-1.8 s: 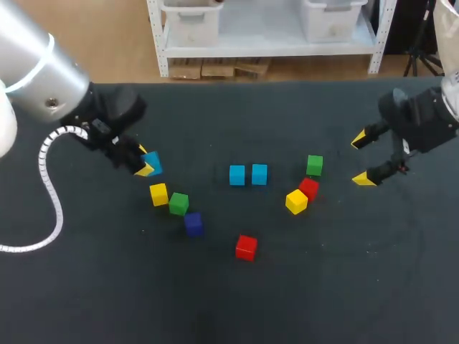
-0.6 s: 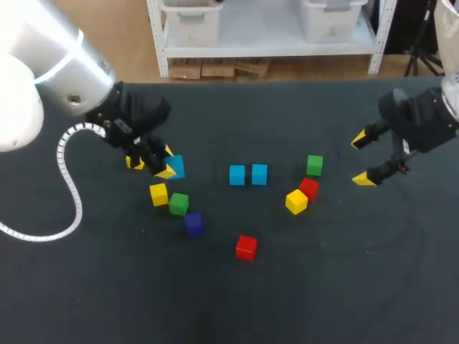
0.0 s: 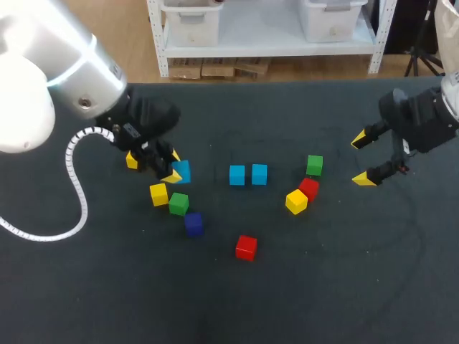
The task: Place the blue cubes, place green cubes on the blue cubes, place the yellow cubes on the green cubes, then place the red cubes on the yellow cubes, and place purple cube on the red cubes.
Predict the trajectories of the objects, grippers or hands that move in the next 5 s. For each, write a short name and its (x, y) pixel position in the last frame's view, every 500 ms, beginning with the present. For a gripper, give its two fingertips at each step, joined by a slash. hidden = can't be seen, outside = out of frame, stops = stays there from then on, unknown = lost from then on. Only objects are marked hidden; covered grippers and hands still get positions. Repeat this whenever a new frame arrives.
light blue cube: (181, 172) (190, 174) (200, 175) (209, 176) (213, 175) stops
robot's left gripper: (177, 166)/(177, 178) (184, 166)/(183, 178) (197, 170)/(195, 181) (205, 170)/(204, 181) (209, 170)/(208, 181) (213, 169)/(212, 180) (214, 170)/(213, 181) (213, 170)/(212, 181) (213, 170)/(212, 181) (213, 171)/(212, 182) (212, 165)/(211, 187)

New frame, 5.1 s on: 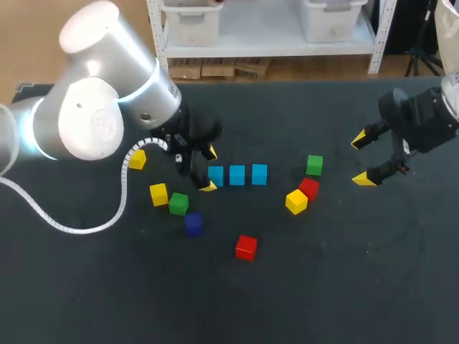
robot's left gripper: (213, 160)/(212, 187) (196, 132)/(202, 163) (159, 129)/(170, 157) (136, 119)/(148, 143) stops
robot's right gripper: (356, 180)/(355, 147) (356, 180)/(355, 147) (356, 180)/(355, 147) (356, 180)/(355, 147) (356, 180)/(355, 147) (357, 182)/(354, 148) (358, 192)/(345, 152) (345, 171)/(347, 134) (323, 171)/(328, 139) (317, 173)/(323, 143) (316, 171)/(319, 155)

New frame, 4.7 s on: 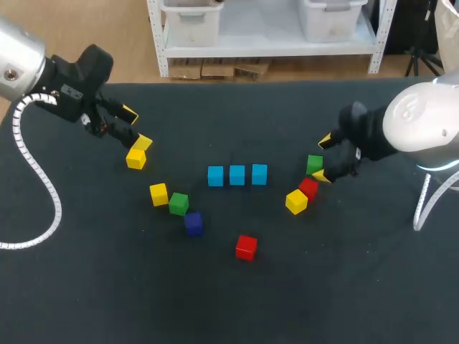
green cube: (314, 166) (312, 163) (311, 160) (294, 149) (271, 156) (254, 164) (249, 164) stops
robot's right gripper: (317, 176)/(322, 147) (315, 169)/(317, 157) (312, 165)/(314, 155) (297, 155)/(297, 144) (269, 162)/(270, 152) (255, 171)/(256, 161) (252, 169)/(253, 158) stops

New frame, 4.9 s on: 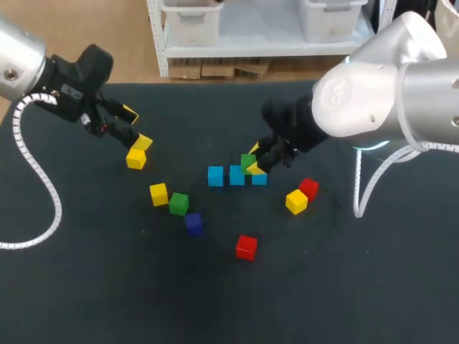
robot's left gripper: (134, 119)/(147, 144) (134, 119)/(147, 144) (134, 119)/(147, 144) (134, 119)/(147, 144) (134, 119)/(147, 144) (134, 119)/(147, 144) (134, 119)/(147, 144) (134, 119)/(147, 144) (134, 120)/(146, 145) (153, 144)/(149, 181) (182, 176)/(164, 211)
robot's right gripper: (251, 171)/(252, 158) (252, 170)/(253, 159) (253, 169)/(254, 159) (253, 176)/(254, 154) (269, 168)/(272, 138) (319, 178)/(321, 147) (353, 188)/(355, 154) (363, 191)/(361, 155) stops

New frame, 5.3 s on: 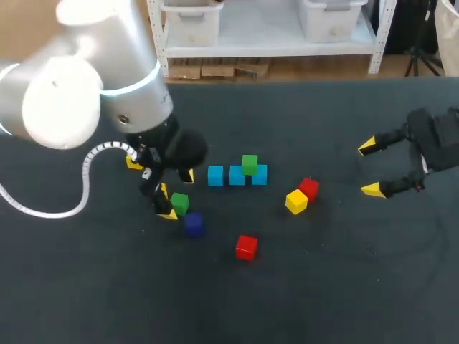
green cube: (179, 204) (179, 204) (180, 200) (183, 193) (188, 180) (207, 166) (222, 161) (224, 163) stops
robot's left gripper: (188, 182)/(172, 215) (184, 185)/(172, 219) (178, 190)/(169, 216) (176, 197)/(173, 208) (182, 173)/(179, 185) (200, 158)/(198, 170) (216, 154)/(214, 165) (220, 155)/(218, 166) stops

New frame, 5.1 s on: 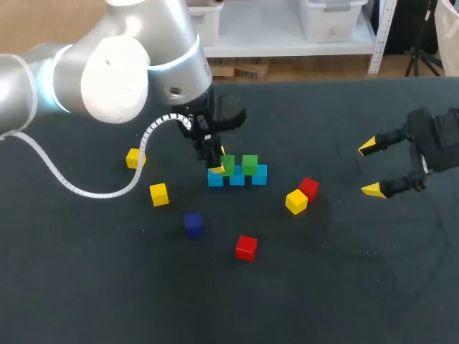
robot's left gripper: (221, 159)/(220, 169) (221, 159)/(220, 170) (220, 159)/(219, 170) (220, 159)/(220, 170) (220, 158)/(219, 169) (220, 158)/(219, 169) (220, 159)/(219, 169) (221, 148)/(220, 178) (208, 134)/(210, 165) (181, 128)/(186, 162) (157, 141)/(165, 175)

